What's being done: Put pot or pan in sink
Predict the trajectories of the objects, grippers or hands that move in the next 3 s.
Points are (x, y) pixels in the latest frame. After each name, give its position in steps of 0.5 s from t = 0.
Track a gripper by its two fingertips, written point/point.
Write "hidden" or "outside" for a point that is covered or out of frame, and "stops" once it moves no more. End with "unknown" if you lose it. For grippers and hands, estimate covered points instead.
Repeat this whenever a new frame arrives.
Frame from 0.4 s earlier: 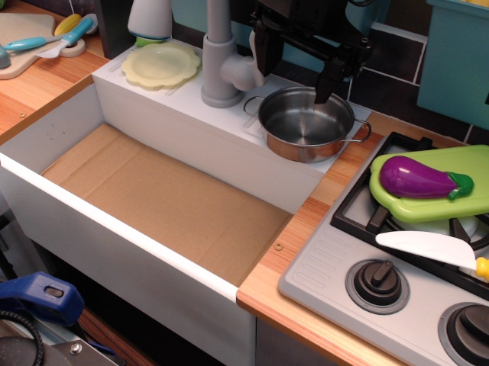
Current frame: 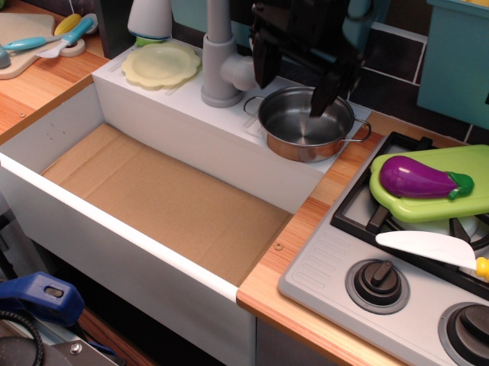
steel pot: (306, 124) (306, 124) (306, 124) (291, 128) (266, 135) (240, 141) (225, 145)
black robot gripper: (262, 86)/(315, 116) (267, 105)/(309, 137) (273, 124)/(303, 158) (271, 138)/(293, 170) (264, 149)/(281, 175) (258, 160)/(269, 180) (254, 167)/(262, 183)

